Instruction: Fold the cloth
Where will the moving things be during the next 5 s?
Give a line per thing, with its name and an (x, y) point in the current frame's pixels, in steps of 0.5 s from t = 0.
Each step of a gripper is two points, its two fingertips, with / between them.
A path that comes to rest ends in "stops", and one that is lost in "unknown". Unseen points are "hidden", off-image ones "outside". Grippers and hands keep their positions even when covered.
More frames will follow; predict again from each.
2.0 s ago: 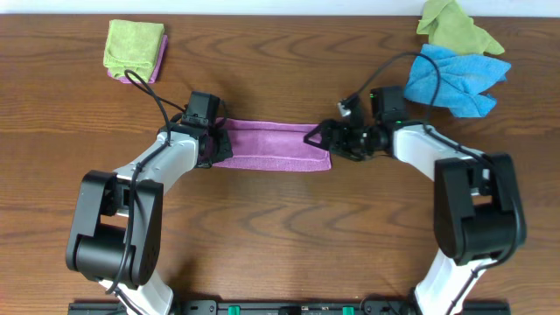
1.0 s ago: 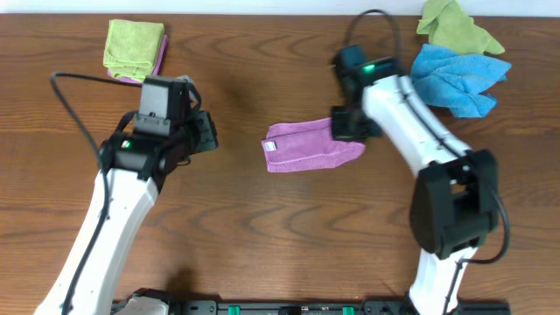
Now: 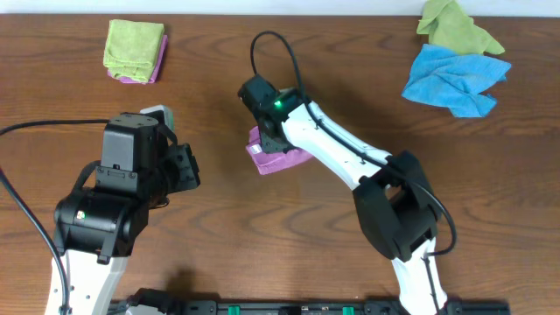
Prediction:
purple cloth: (278, 146) (278, 144) (278, 142) (277, 142) (272, 143) (271, 144) (274, 143) (270, 144) (260, 131) (114, 35) (115, 17)
robot's left gripper: (191, 155)/(191, 155) (190, 152)/(191, 152) (179, 148)/(191, 145) (185, 153)/(223, 143) (192, 161)/(226, 150) (227, 180)/(247, 162) (249, 172)/(262, 150) (252, 168)/(263, 147) (249, 141)/(249, 141) (118, 41)/(118, 41) (119, 18)/(119, 18)
robot's right gripper: (286, 138)/(286, 138) (232, 149)/(264, 143) (277, 118)/(277, 118) (266, 135)/(266, 135) (265, 131)/(265, 131) (298, 106)/(298, 106) (297, 114)/(297, 114) (285, 129)/(285, 129) (301, 123)/(301, 123) (326, 99)/(326, 99) (327, 102)/(327, 102)

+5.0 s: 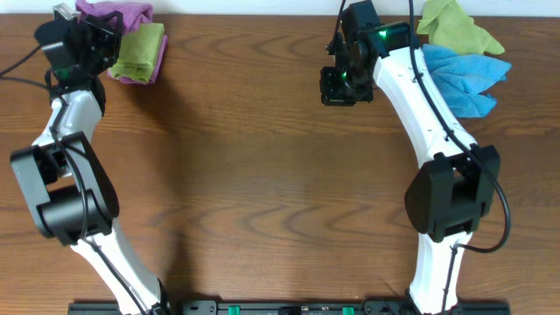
purple cloth: (115, 17) (120, 19) (130, 28) (135, 34) (140, 40) stops
robot's left gripper: (119, 18)/(119, 18) (125, 26)/(125, 25) (139, 40)/(139, 40) (136, 59)/(135, 44) (121, 82)/(119, 49) (87, 90)/(115, 68) (115, 198)/(168, 199) (118, 237)/(170, 238) (120, 243)/(172, 243) (113, 199)/(167, 201) (156, 186)/(199, 196)
robot's right gripper: (327, 102)/(327, 102) (324, 104)/(324, 104) (312, 109)/(312, 109) (311, 110)/(311, 110) (310, 109)/(310, 109) (336, 96)/(336, 96) (423, 172)/(423, 172) (404, 235)/(459, 222) stops

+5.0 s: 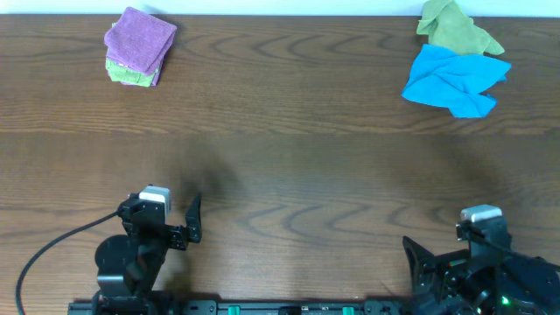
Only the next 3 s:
robot's right gripper: (404, 239)/(459, 226) (404, 239)/(459, 226) (404, 239)/(459, 226) (407, 236)/(462, 224) (433, 189)/(485, 203) (407, 208)/(452, 219) (402, 210)/(445, 221)

